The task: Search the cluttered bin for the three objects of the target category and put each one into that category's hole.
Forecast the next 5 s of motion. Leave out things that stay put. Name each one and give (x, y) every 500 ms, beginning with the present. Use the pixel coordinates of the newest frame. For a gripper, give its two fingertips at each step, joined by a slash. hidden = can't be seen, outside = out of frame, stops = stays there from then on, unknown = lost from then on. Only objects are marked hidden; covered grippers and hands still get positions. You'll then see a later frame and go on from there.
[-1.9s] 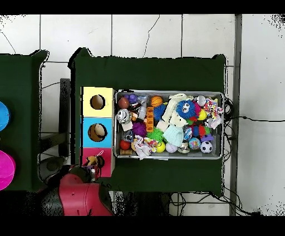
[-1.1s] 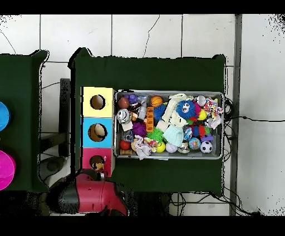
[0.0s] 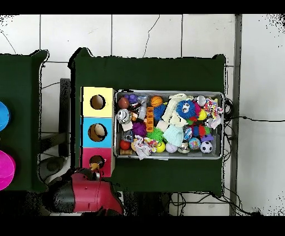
wooden ornament with string: (94, 167) (93, 167) (88, 169) (84, 172) (84, 170) (85, 168) hidden hidden hidden hidden hidden
gripper: (96, 168)/(97, 168) (95, 168)/(96, 168) (91, 170)/(92, 170) (85, 174)/(86, 174) (85, 172)/(86, 172) (86, 169)/(87, 169) (87, 165)/(88, 165) (91, 165)/(92, 165) (94, 164)/(95, 164) stops

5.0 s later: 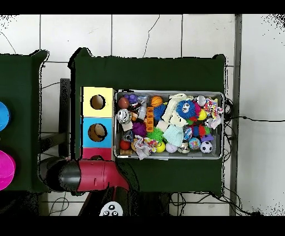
gripper: (95, 165)/(96, 165) (92, 164)/(100, 165) (92, 164)/(101, 165) (91, 164)/(100, 165) (89, 155)/(99, 156) (88, 154)/(98, 154) (92, 151)/(102, 152) (102, 142)/(112, 143) (111, 140)/(120, 141) (115, 139)/(125, 140) (120, 138)/(130, 139)

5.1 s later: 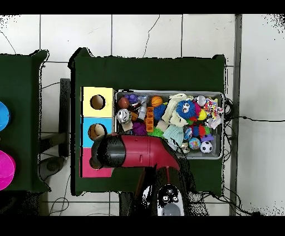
gripper: (121, 138)/(131, 139) (128, 136)/(137, 137) (132, 135)/(141, 136) (133, 136)/(142, 136) (131, 135)/(140, 134) (132, 134)/(141, 134) (134, 135)/(142, 134) (133, 134)/(142, 133) (134, 132)/(143, 131) (138, 131)/(146, 130) (136, 134)/(145, 133)

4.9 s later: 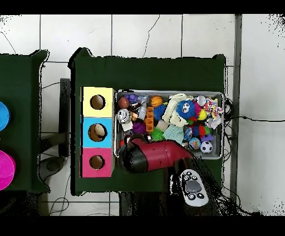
crumpled patterned paper: hidden (145, 147) (145, 147) (146, 147) (151, 147) (155, 146) hidden hidden hidden (150, 146) (150, 146)
gripper: (137, 134)/(145, 133) (132, 137)/(141, 135) (127, 143)/(135, 141) (128, 146)/(136, 144) (135, 148)/(142, 147) (138, 143)/(146, 142) (138, 135)/(146, 134) (140, 132)/(148, 131) (143, 134)/(151, 132) (147, 134)/(155, 132) (147, 134)/(155, 132)

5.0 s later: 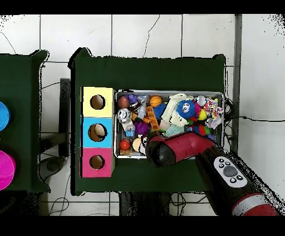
long orange building block: (152, 118) (153, 118) (154, 118) (155, 117) (153, 116) (149, 114) (145, 115) (145, 115) (145, 116) (147, 117) (145, 115)
green spiky ball: (160, 137) hidden (155, 131) (156, 133) (156, 133) hidden hidden (152, 132) (154, 133) hidden (156, 132)
purple spiky ball: (142, 129) (142, 130) (142, 128) (142, 128) (141, 128) (140, 128) (135, 129) (135, 129) (136, 129) (138, 130) (139, 129)
gripper: (147, 134)/(155, 132) (150, 133)/(158, 131) (159, 128)/(167, 125) (165, 123)/(173, 120) (163, 122)/(171, 119) (147, 126)/(153, 121) (134, 131)/(140, 126) (139, 128)/(145, 124) (142, 127)/(150, 123) (152, 127)/(159, 124) (154, 124)/(162, 121)

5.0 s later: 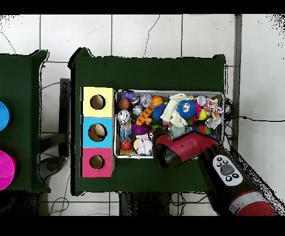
gripper: (153, 124)/(161, 122) (159, 122)/(166, 120) (161, 123)/(168, 119) (162, 124)/(168, 119) (161, 125)/(167, 120) (162, 127)/(168, 121) (163, 127)/(168, 121) (169, 128)/(175, 123) (174, 127)/(180, 121) (173, 122)/(179, 116) (173, 121)/(179, 116)

